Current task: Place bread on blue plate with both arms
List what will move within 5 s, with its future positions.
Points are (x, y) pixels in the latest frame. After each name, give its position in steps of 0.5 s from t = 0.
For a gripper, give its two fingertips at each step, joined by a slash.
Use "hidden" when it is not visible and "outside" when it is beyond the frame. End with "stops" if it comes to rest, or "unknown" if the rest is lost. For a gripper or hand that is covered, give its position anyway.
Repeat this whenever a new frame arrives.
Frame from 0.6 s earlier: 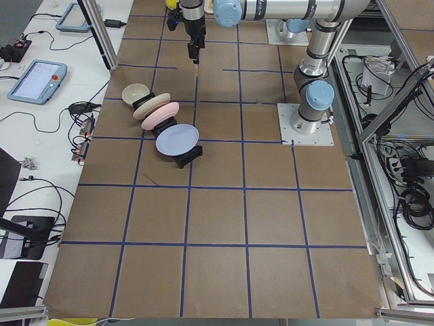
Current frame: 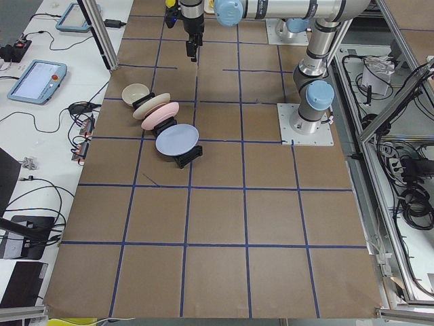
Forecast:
blue plate: (177, 140) (177, 140) (177, 140) (177, 140) (177, 140) (177, 140) (180, 133) (183, 124) (189, 95) (195, 62) (199, 45)
robot's left gripper: (194, 62)/(200, 47) (188, 77)/(197, 61) (182, 122)/(193, 105) (162, 154)/(173, 137) (162, 163)/(171, 147) (164, 159)/(169, 150) (165, 151)/(166, 150) (170, 140)/(170, 139) (182, 105)/(182, 105) (191, 72)/(191, 71) (197, 49)/(197, 49)
robot's right gripper: outside outside outside outside outside (223, 2)/outside (223, 5)/outside (223, 6)/(222, 3) (220, 0)/outside outside outside

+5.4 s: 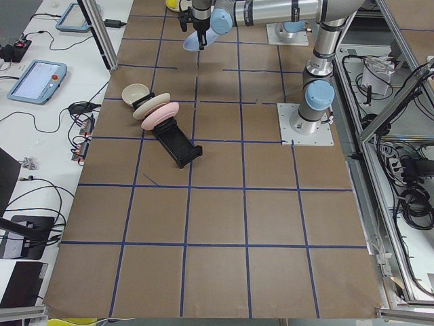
blue plate: (201, 39) (205, 56) (210, 70) stops
robot's left gripper: (201, 49)/(201, 49) (208, 58)/(208, 57) (208, 64)/(206, 52) (190, 74)/(191, 59) (188, 60)/(189, 45) (189, 59)/(190, 43) (192, 61)/(192, 45) stops
robot's right gripper: outside outside (220, 6)/(220, 5) (212, 31)/(212, 30) (207, 57)/(208, 56) (208, 64)/(209, 63) (210, 67)/(210, 62) (206, 63)/(206, 53) (192, 34)/(192, 24) (197, 7)/outside outside

